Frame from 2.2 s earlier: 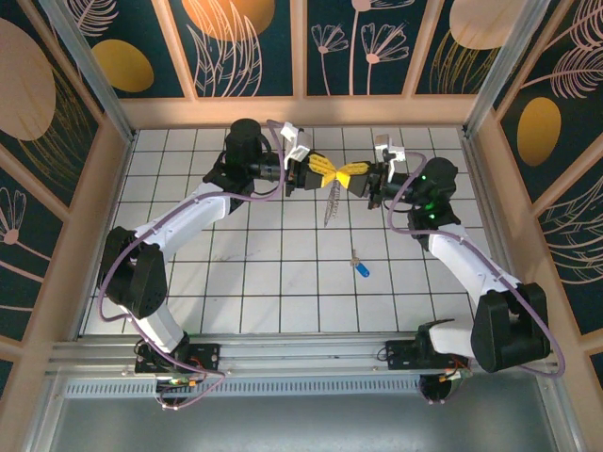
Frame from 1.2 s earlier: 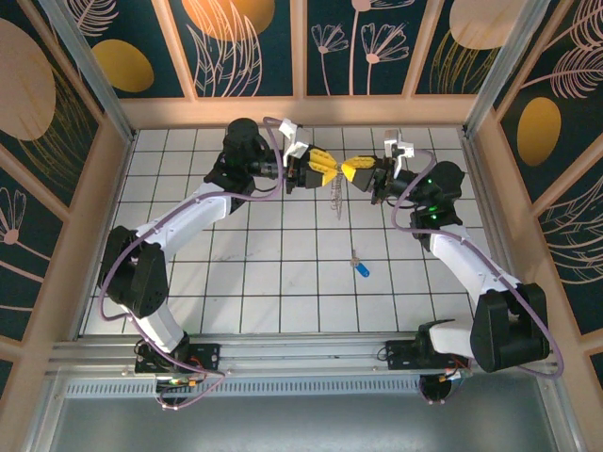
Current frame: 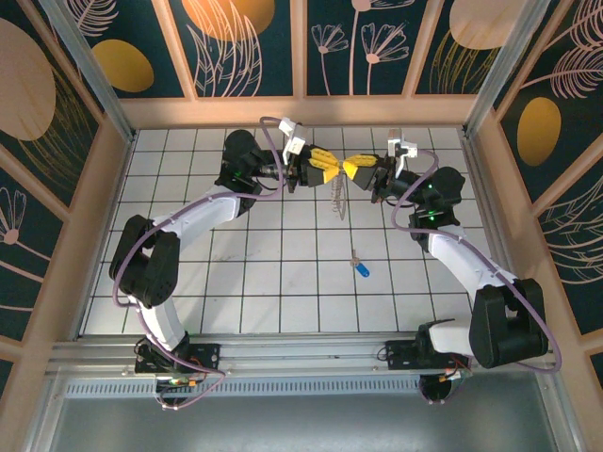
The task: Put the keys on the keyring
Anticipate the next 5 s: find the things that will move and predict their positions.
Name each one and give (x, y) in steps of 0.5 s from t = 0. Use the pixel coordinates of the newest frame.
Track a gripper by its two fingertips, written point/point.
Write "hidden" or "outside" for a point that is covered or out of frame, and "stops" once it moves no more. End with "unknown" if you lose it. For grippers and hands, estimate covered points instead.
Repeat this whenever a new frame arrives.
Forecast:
large metal keyring with small rings: (340, 195) (339, 195) (336, 195) (332, 196) (327, 196) (322, 198) (318, 201) (314, 204) stops
robot's left gripper: (339, 165)/(338, 170) (341, 167)/(340, 170) (341, 167)/(341, 167) (328, 170)/(328, 170) (322, 171)/(322, 171) (316, 179)/(316, 179) (310, 181)/(310, 181) stops
robot's right gripper: (346, 162)/(346, 162) (346, 163)/(346, 163) (360, 160)/(367, 151) (385, 161)/(398, 161) (382, 179)/(397, 184) (354, 216)/(372, 222) (351, 245)/(365, 248) (352, 254)/(365, 256) (354, 255)/(362, 256) (354, 256)/(360, 257) (356, 255)/(356, 255)

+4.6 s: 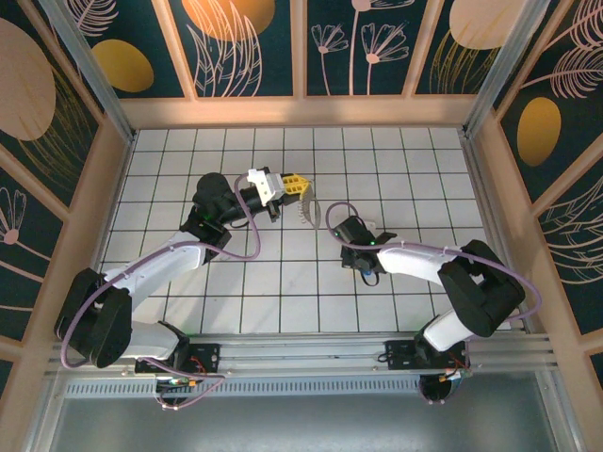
robot's right gripper: (354, 256)/(358, 256) (353, 253)/(360, 254) (366, 261)/(382, 265) (368, 261)/(378, 264) (364, 254)/(366, 255) (362, 252)/(372, 255) (359, 256)/(367, 258) (362, 258)/(368, 260) stops

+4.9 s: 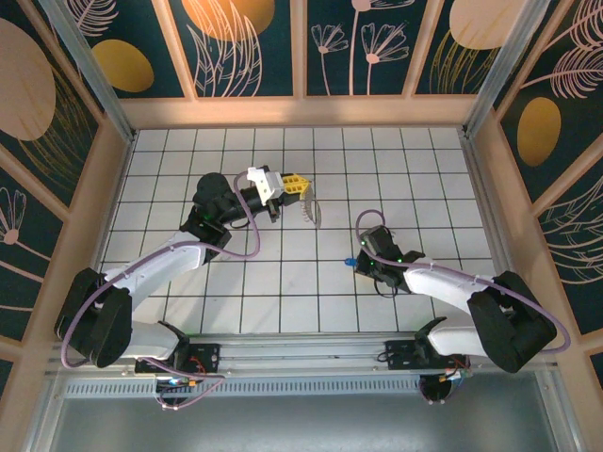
key with blue tag: (356, 263) (356, 262) (360, 242) (362, 221) (353, 202) (343, 196) (334, 191) (329, 188) stops
robot's right gripper: (364, 262)/(367, 263) (365, 262)/(365, 262) (366, 249)/(366, 249) (370, 212)/(370, 212) (355, 192)/(355, 192) (350, 186)/(350, 186) (339, 183)/(339, 183) (330, 180)/(330, 180) (328, 179)/(328, 179) (332, 176)/(332, 176) (333, 179)/(333, 179)

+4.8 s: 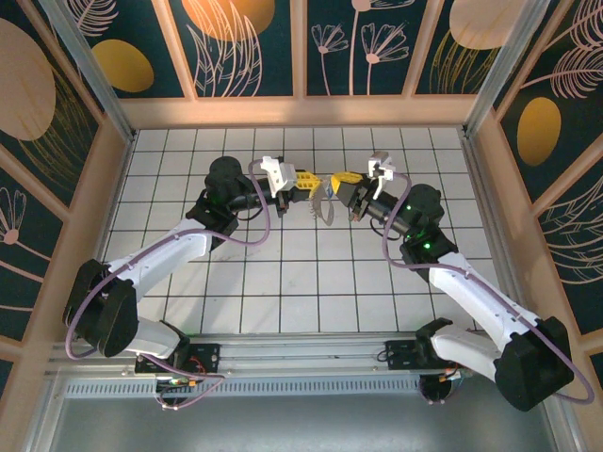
robot's left gripper: (319, 182)/(319, 182) (321, 180)/(321, 180) (322, 176)/(322, 176) (322, 172)/(322, 172) stops
robot's right gripper: (334, 177)/(334, 177) (332, 181)/(335, 178) (355, 167)/(371, 164) (361, 154)/(376, 158) (360, 150)/(374, 155) (355, 149)/(368, 153) (352, 165)/(363, 166) (355, 175)/(363, 172) (351, 180)/(356, 175) (338, 177)/(340, 174) (339, 184)/(342, 181)

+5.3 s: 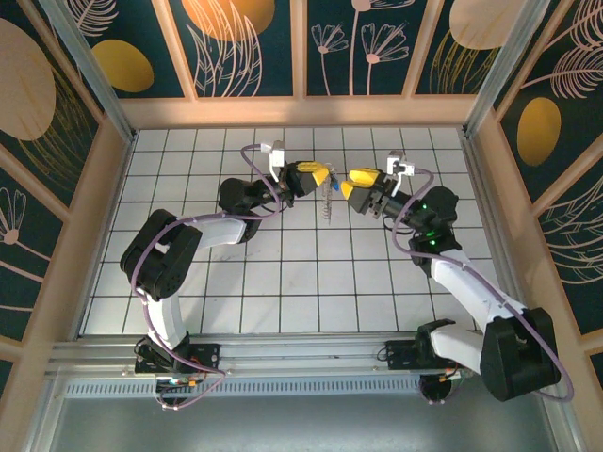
large metal keyring with small rings: (327, 196) (325, 197) (325, 193) (326, 193) (328, 193) (329, 193) (323, 189) (315, 189) (319, 197) stops
robot's left gripper: (327, 170)/(327, 170) (327, 171)/(327, 171) (327, 170)/(327, 170) (327, 170)/(327, 170) (328, 169)/(328, 169) (317, 155)/(318, 159) (312, 144)/(313, 150) (316, 162)/(317, 169) (317, 167)/(317, 174) (321, 169)/(320, 175) (322, 173)/(322, 173)
robot's right gripper: (344, 183)/(351, 174) (339, 171)/(343, 164) (334, 172)/(335, 168) (333, 169)/(335, 167) (334, 168)/(334, 167) (337, 165)/(337, 165) (334, 167)/(334, 167) (327, 170)/(327, 170) stops

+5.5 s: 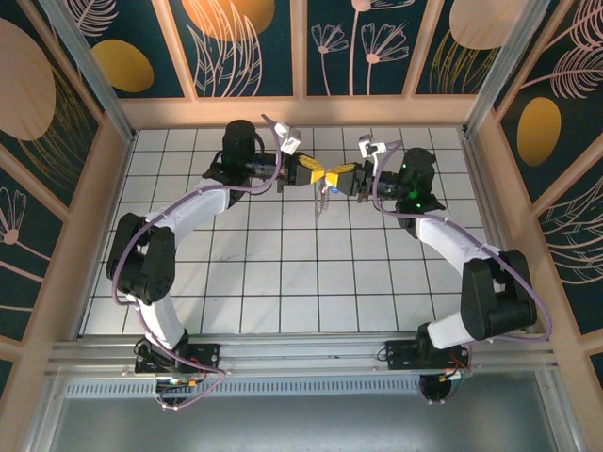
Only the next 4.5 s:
key with blue tag: (332, 186) (333, 187) (326, 180) (321, 176) stops
robot's right gripper: (328, 175)/(329, 174) (330, 176)/(330, 176) (322, 184)/(324, 179) (333, 185)/(336, 178) (324, 177)/(328, 169) (320, 184)/(322, 179) (342, 167)/(347, 161) (331, 160)/(335, 153) (325, 161)/(327, 154) (322, 162)/(324, 157)

